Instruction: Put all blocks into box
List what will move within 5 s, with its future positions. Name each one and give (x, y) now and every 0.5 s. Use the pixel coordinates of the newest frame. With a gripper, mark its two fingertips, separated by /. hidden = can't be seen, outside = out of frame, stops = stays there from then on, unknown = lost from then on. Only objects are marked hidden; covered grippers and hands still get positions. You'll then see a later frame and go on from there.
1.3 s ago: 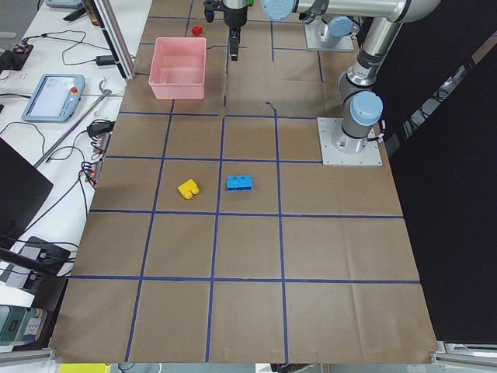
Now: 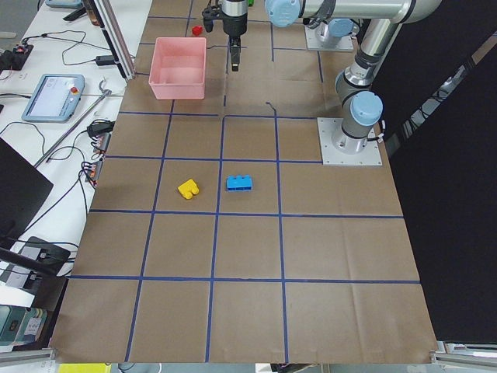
blue block: (239, 183) (239, 183) (239, 183) (239, 183) (239, 183) (239, 183) (239, 183) (239, 183) (237, 183) (235, 183) (208, 151)
robot's left gripper: (235, 70)/(235, 54) (240, 108)/(237, 91) (232, 146)/(229, 126) (222, 170)/(219, 150) (225, 181)/(221, 162) (226, 183)/(222, 164) (234, 190)/(230, 171) (240, 193)/(236, 174) (241, 192)/(238, 175) (236, 185)/(235, 179) (210, 159)/(210, 157)
robot's right gripper: outside outside outside outside outside outside outside outside outside (240, 1)/outside (245, 4)/outside

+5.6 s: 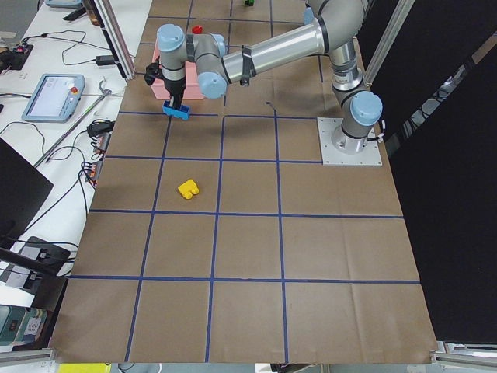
blue block: (176, 111) (171, 76) (169, 69) (168, 76) hidden hidden (168, 76) stops
yellow block: (188, 189) (188, 189) (188, 189) (188, 189) (188, 189) (188, 189) (188, 189) (188, 190) (189, 192) (189, 194) (183, 157)
green block: (249, 1) hidden hidden hidden hidden (191, 39) (189, 62) (189, 71) stops
robot's left gripper: (178, 111)/(179, 109) (169, 71)/(170, 70) (175, 64)/(177, 62) (167, 68)/(177, 59) (162, 120)/(170, 105) (175, 166)/(176, 148) (182, 189)/(179, 171) (191, 194)/(184, 177) (194, 197)/(188, 181) (196, 200)/(191, 189) (190, 188)/(186, 177)
robot's right gripper: (249, 3)/outside outside outside (194, 2)/outside (187, 28)/(191, 21) (187, 56)/(191, 49) (182, 55)/(188, 45) (175, 30)/(180, 20) (179, 12)/(177, 2) (193, 20)/(185, 11) (202, 31)/(194, 24)

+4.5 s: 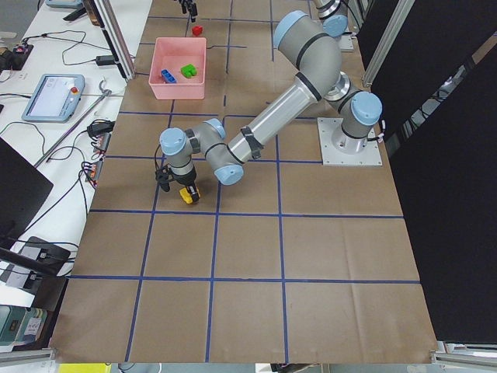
yellow block: (189, 194) (182, 153) (175, 112) (177, 93) (184, 87) stops
red block: (197, 30) hidden hidden hidden (176, 2) (178, 19) (182, 45) (182, 53) (183, 59) stops
robot's left gripper: (196, 199)/(191, 189) (189, 186)/(185, 175) (174, 121)/(175, 111) (182, 79)/(187, 72) (182, 72)/(189, 65) (189, 67)/(200, 56) (213, 58)/(222, 45) (236, 58)/(241, 43) (238, 58)/(241, 43) (234, 57)/(235, 41) (233, 58)/(234, 42)
robot's right gripper: (194, 21)/(186, 13) (203, 32)/(194, 25) (200, 31)/(196, 29) (184, 15)/(182, 12) (178, 2)/outside (177, 14)/(178, 10) (182, 46)/(184, 43) (183, 55)/(187, 47) (182, 36)/(187, 27) (184, 25)/(188, 16) outside

